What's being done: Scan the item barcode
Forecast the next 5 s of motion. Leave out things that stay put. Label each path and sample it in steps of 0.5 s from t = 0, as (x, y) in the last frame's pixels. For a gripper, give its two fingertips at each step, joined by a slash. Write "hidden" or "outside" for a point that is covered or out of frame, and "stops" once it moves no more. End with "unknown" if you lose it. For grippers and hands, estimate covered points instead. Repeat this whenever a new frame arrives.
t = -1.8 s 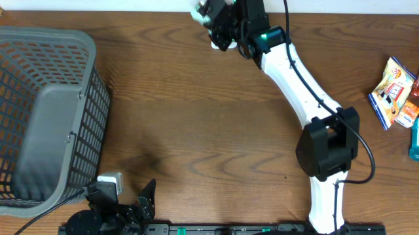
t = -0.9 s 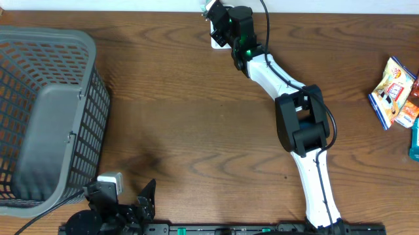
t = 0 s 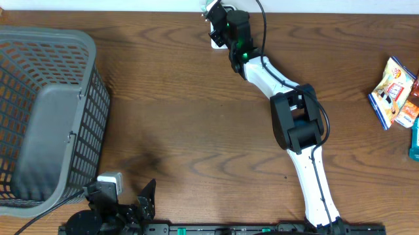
light teal wipes packet: (210, 8) (207, 11) (204, 14) (253, 13) (322, 35) (389, 79) (399, 89) (395, 86) stops
yellow snack bag with blue edges: (392, 92) (392, 92) (392, 92) (392, 92) (392, 92) (399, 101) (411, 114) stops
teal bottle: (416, 141) (416, 141) (416, 141) (416, 141) (416, 141) (416, 141) hidden (417, 159) (417, 159) (417, 159) hidden
robot's right gripper: (215, 14)/(216, 14) (212, 19)/(212, 19) (209, 24)/(209, 24) (236, 29)/(236, 28) (341, 38)/(342, 38) (383, 73)/(398, 75) (390, 41)/outside (408, 2)/outside (389, 41)/outside (386, 6)/outside (321, 85)/(383, 44)

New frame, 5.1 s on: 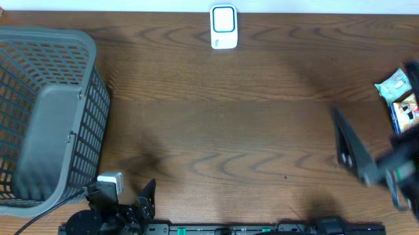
robot's right gripper: (334, 107)/(404, 66) (371, 191)/outside outside outside outside outside (347, 229)/(399, 226) (348, 229)/(401, 226) (358, 218)/(416, 218) (331, 147)/(384, 143) (315, 137)/(361, 131)

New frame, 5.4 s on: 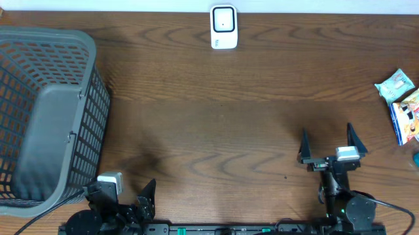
robot's left gripper: (119, 179)/(153, 182) (119, 179)/(153, 182) (119, 179)/(153, 182) (118, 178)/(153, 181) (110, 139)/(146, 140) (117, 132)/(152, 134) stops
robot's right gripper: (304, 128)/(345, 123) (296, 135)/(333, 131) stops

